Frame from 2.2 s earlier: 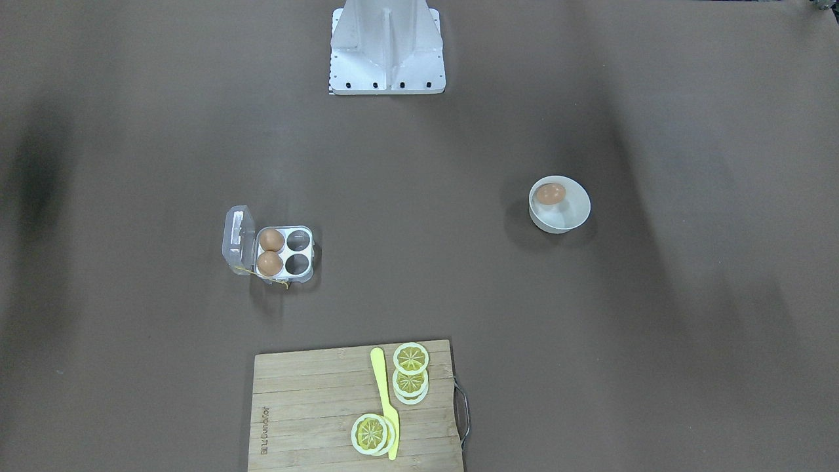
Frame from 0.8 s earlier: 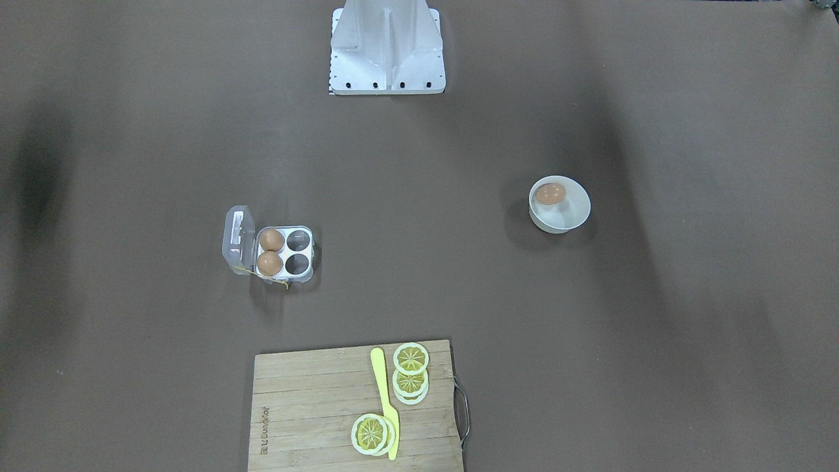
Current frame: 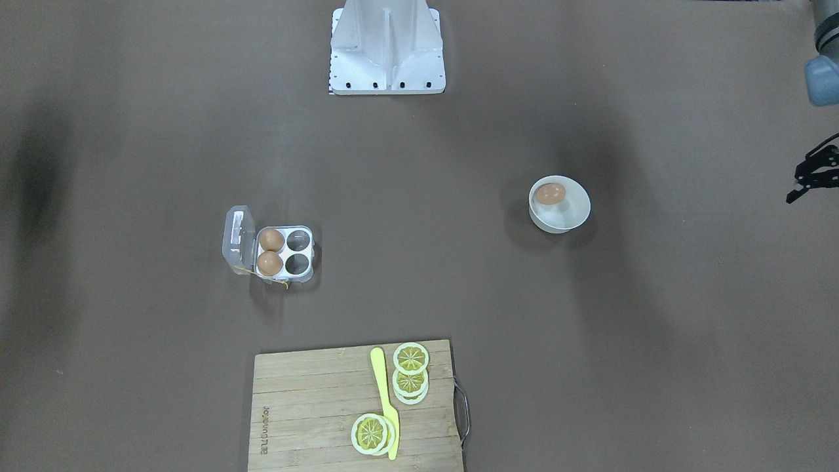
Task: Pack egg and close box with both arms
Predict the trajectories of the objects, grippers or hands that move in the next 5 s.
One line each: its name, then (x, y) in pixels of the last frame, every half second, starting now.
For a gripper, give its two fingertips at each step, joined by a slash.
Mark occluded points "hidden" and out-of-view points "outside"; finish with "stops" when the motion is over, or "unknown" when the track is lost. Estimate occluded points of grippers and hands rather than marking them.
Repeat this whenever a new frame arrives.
robot's left gripper: outside/(789, 201) (752, 242)/(711, 205) (682, 233)/(647, 193) (636, 225)/(610, 191) (605, 219)/(583, 185) (583, 214)/(564, 181) (576, 214)/(557, 182) (573, 218)/(555, 187) (571, 218)/(553, 186) (564, 215)/(546, 184) (565, 214)/(547, 183)

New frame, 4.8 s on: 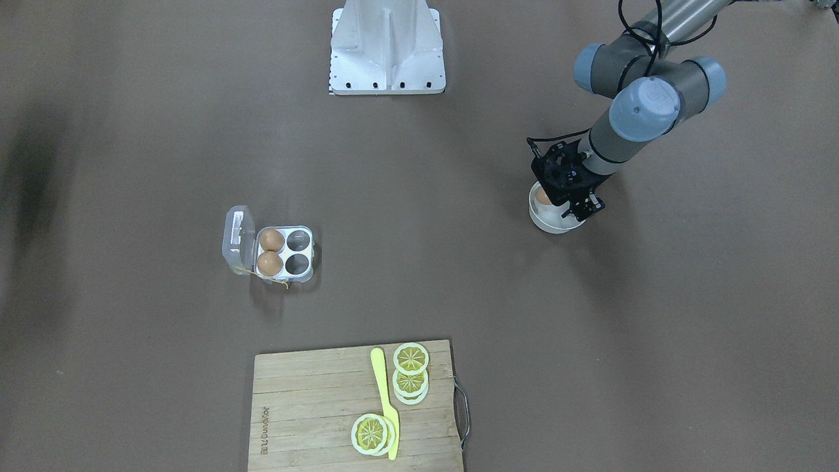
brown egg: (551, 194) (552, 196) (553, 198) (554, 201) (550, 196) (545, 192) (540, 188) (512, 186) (472, 191) (430, 197) hidden
robot's left gripper: (565, 214)/(546, 183) (566, 215)/(548, 184) (566, 216)/(548, 186) (564, 215)/(550, 191) (562, 212)/(551, 194) (555, 206)/(545, 188) (546, 198)/(536, 179) (520, 197)/(509, 177) (483, 201)/(470, 181) (439, 206)/(425, 186) (390, 207)/(374, 187)

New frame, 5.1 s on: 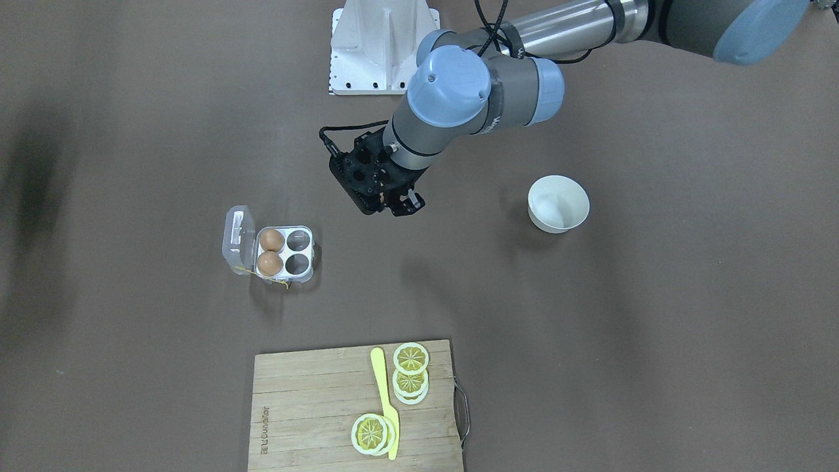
brown egg: hidden (342, 220) (331, 219) (320, 218) (307, 215) (294, 214) (292, 222) (292, 229) (292, 236) stops
robot's left gripper: (380, 207)/(365, 187) (352, 227)/(336, 207) (336, 237)/(320, 218) (330, 235)/(315, 217) (319, 224)/(304, 206) (306, 224)/(291, 206) (305, 231)/(289, 215) (304, 237)/(288, 221) (305, 244)/(289, 229) stops

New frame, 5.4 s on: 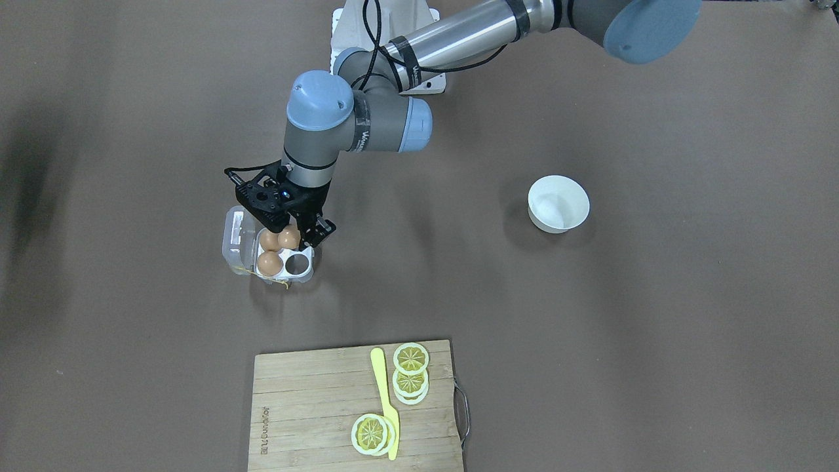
robot's left gripper: (303, 247)/(285, 230) (308, 249)/(281, 224) (311, 243)/(275, 213) (348, 235)/(309, 205) (434, 234)/(393, 205) (532, 195)/(488, 167) (619, 187)/(572, 162) (694, 181)/(644, 158) (757, 165)/(706, 144) (783, 148)/(735, 128) (792, 140)/(745, 122)
robot's right gripper: outside outside outside outside outside (46, 245)/(24, 252) (99, 235)/(89, 240) (153, 225)/(151, 227) (190, 225)/(189, 225) (203, 234)/(203, 234) (218, 239)/(218, 239)

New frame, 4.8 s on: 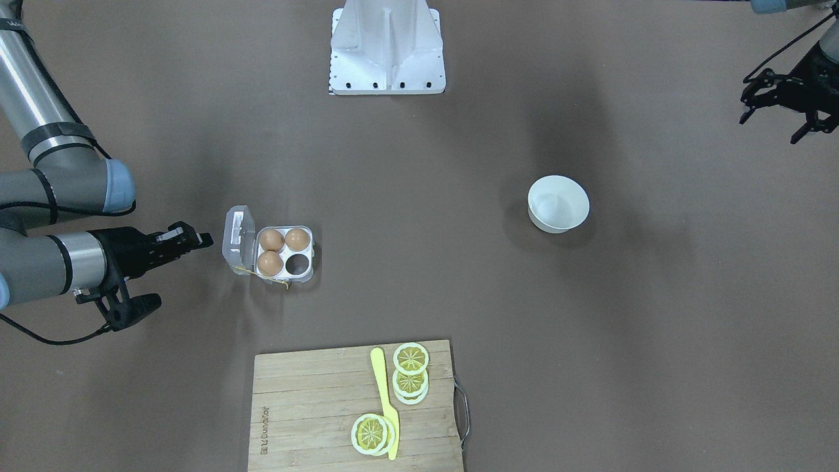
robot's left gripper: (790, 141)/(743, 123) (794, 136)/(748, 120) (793, 138)/(752, 122) (804, 130)/(767, 113) (817, 128)/(779, 111) (821, 127)/(783, 112) (822, 129)/(784, 114) (824, 131)/(785, 118) (827, 132)/(788, 120) (830, 131)/(791, 119) (836, 128)/(795, 117)
robot's right gripper: (211, 240)/(211, 240) (233, 233)/(232, 233) (239, 230)/(238, 230) (249, 229)/(249, 229) (254, 232)/(253, 233) (213, 263)/(191, 276) (117, 296)/(73, 313) (10, 321)/outside outside outside outside

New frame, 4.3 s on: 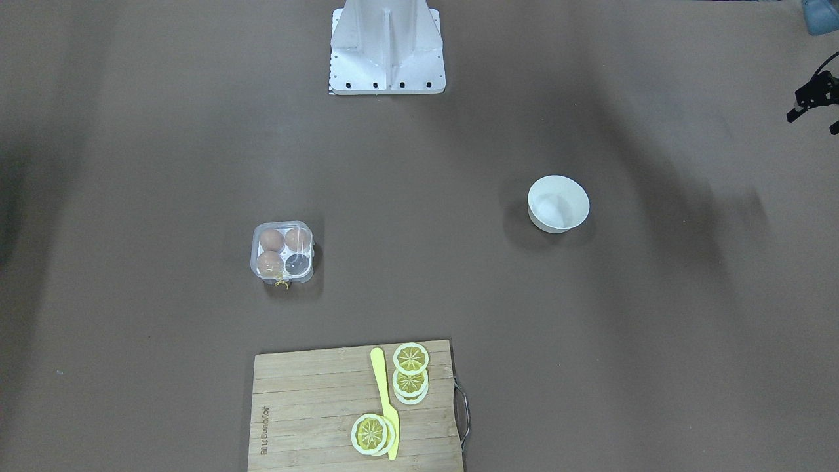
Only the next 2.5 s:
robot's left gripper: (829, 132)/(789, 120) (834, 129)/(793, 118) (838, 127)/(798, 117) outside/(804, 116) stops

